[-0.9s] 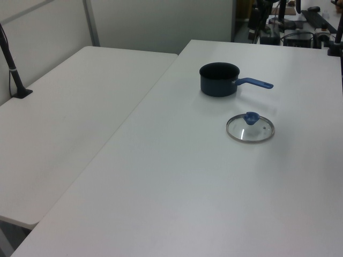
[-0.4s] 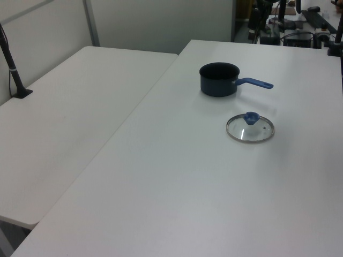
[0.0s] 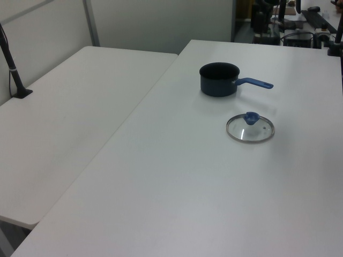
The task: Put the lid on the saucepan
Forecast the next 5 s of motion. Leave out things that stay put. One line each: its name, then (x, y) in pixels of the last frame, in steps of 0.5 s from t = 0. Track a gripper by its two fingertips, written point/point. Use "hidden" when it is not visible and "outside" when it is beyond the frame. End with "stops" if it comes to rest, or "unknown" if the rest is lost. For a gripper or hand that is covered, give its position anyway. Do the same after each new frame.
glass lid with blue knob: (250, 127) (250, 127) (250, 127) (250, 127) (249, 128) (244, 111) (240, 58) (222, 62) (217, 67) stops
gripper: (263, 33)/(257, 43) (277, 55)/(278, 66) (266, 96)/(257, 109) (257, 110)/(245, 122) (253, 117)/(244, 127) (248, 102)/(241, 110) (246, 48)/(237, 52) (226, 52)/(215, 55) (223, 62)/(212, 66) stops

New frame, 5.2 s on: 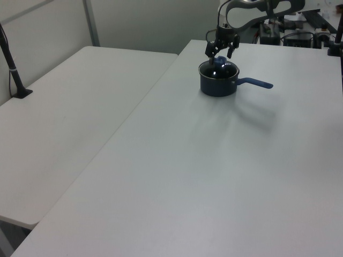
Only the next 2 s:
gripper: (228, 58)/(212, 64) (231, 47)/(214, 51) (258, 21)/(239, 26) (266, 28)/(252, 36) (264, 29)/(256, 38)

